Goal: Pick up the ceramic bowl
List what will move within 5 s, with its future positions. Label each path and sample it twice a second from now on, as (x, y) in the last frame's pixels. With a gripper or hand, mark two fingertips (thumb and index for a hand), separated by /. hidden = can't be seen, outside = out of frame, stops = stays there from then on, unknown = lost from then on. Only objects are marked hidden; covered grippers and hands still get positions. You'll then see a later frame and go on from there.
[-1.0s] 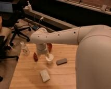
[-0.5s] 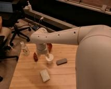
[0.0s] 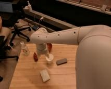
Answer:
human hand: outside (1, 16)/(3, 14) (1, 16)/(3, 14) (1, 16)/(3, 14) (0, 17)/(1, 15) stops
robot's right gripper: (39, 58)/(50, 57) (39, 58)/(50, 57) (39, 58)/(50, 57) (39, 58)/(50, 57) (39, 58)/(50, 57) (40, 56)/(51, 54) (41, 48)/(51, 46) (47, 43)/(56, 41) (48, 43)/(56, 41) (47, 44)/(55, 43) (48, 46)/(55, 46)

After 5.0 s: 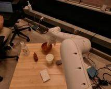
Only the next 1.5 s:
red-brown ceramic bowl: (47, 47) (46, 47) (46, 46) (44, 43)
robot's right gripper: (48, 46)/(55, 46) (51, 47)/(52, 47) (52, 45)/(52, 45) (50, 43)/(51, 42)

